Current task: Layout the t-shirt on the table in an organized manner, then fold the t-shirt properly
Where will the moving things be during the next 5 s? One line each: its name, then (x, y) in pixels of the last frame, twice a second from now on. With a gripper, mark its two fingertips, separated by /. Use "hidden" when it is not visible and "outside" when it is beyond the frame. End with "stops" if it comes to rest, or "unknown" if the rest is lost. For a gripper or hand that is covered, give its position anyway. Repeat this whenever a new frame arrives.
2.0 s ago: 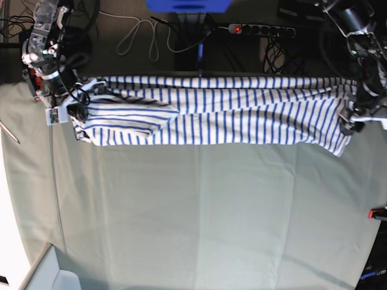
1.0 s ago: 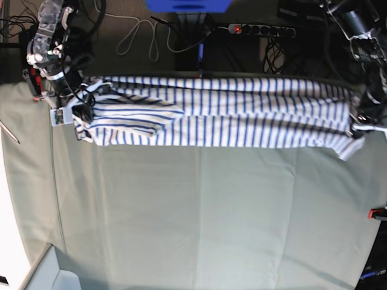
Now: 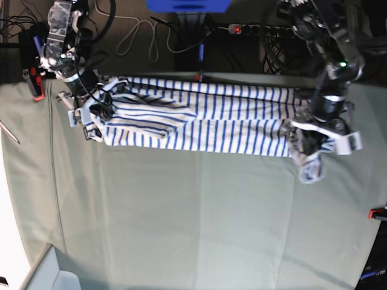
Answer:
blue and white striped t-shirt: (212, 118) (197, 114) (193, 115) (191, 116) (191, 116) (191, 116) (191, 116) (190, 116) (189, 115) (191, 116) (198, 118)
robot's left gripper: (315, 149)/(313, 149) (226, 140)/(223, 140) (210, 124)/(200, 124) (244, 155)/(226, 156) (246, 117)/(234, 117) (173, 113)/(161, 107) (230, 123)/(219, 123) (211, 116)/(201, 114) (212, 138)/(200, 135) (317, 143)/(307, 145) (357, 128)/(348, 132)
robot's right gripper: (111, 116)/(109, 116) (109, 120)/(108, 120) (109, 120)/(107, 120) (109, 121)/(107, 121) (109, 120)/(108, 120) (108, 119)/(107, 119) (111, 118)/(106, 119) (105, 126)/(82, 129) (112, 109)/(90, 110) (126, 109)/(106, 112) (130, 117)/(126, 118)

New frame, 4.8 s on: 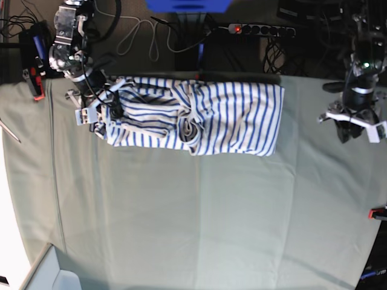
blue and white striped t-shirt: (193, 116) (207, 122) (224, 122) (235, 121) (239, 119) (241, 117) (242, 117) (244, 117) (238, 119) (232, 121) (230, 121)
robot's left gripper: (352, 135)/(343, 139) (368, 124)/(360, 128) outside/(384, 127) outside outside outside outside outside (385, 107)/(373, 120) outside/(386, 114) (373, 109)/(360, 121)
robot's right gripper: (126, 111)/(122, 111) (158, 140)/(153, 142) (207, 126)/(202, 130) (250, 130)/(247, 134) (276, 124)/(263, 147) (173, 177)/(167, 180) (220, 133)/(219, 134) (255, 101)/(254, 103) (227, 107)/(226, 108) (195, 123)/(194, 124) (230, 110)/(229, 111)

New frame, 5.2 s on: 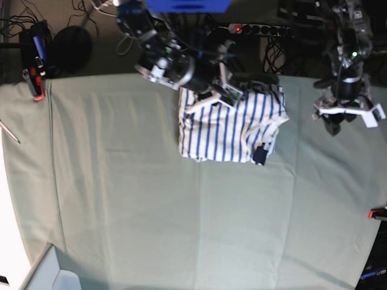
blue and white striped t-shirt: (230, 121) (230, 121) (230, 120) (230, 119) (230, 119) (230, 119) (229, 119) (226, 121) (205, 133) (183, 144) (175, 148)
robot's left gripper: (349, 120)/(335, 131) (342, 137)/(327, 149) (356, 125)/(344, 138) (319, 129)/(303, 139) (282, 125)/(259, 138) (295, 117)/(269, 131) (280, 117)/(258, 127) (275, 124)/(271, 126) (239, 161)/(235, 160) (186, 183)/(182, 180) (169, 186)/(166, 182)
robot's right gripper: (242, 97)/(241, 98) (250, 122)/(249, 123) (252, 103)/(252, 104) (234, 126)/(233, 127) (190, 130)/(189, 131) (185, 129)/(183, 130) (184, 129)/(183, 130) (174, 134)/(173, 134) (118, 158)/(116, 159) (99, 148)/(97, 149) (99, 143)/(98, 144)

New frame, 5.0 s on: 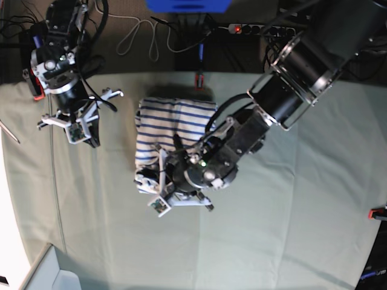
robot's left gripper: (169, 186)/(166, 182) (177, 189)/(171, 184) (190, 245)/(167, 228) (358, 159)/(340, 164) outside/(381, 89) outside/(375, 73) (384, 61)/(370, 67) (377, 54)/(363, 60) (337, 21)/(335, 23) (280, 23)/(280, 23) (254, 13)/(254, 13)
robot's right gripper: (99, 143)/(98, 144) (99, 146)/(97, 147) (101, 145)/(100, 145) (155, 146)/(153, 147) (197, 178)/(196, 179) (224, 174)/(223, 175) (199, 180)/(198, 181) (163, 122)/(162, 122) (124, 101)/(123, 102) (136, 32)/(135, 32) (105, 5)/(104, 5)

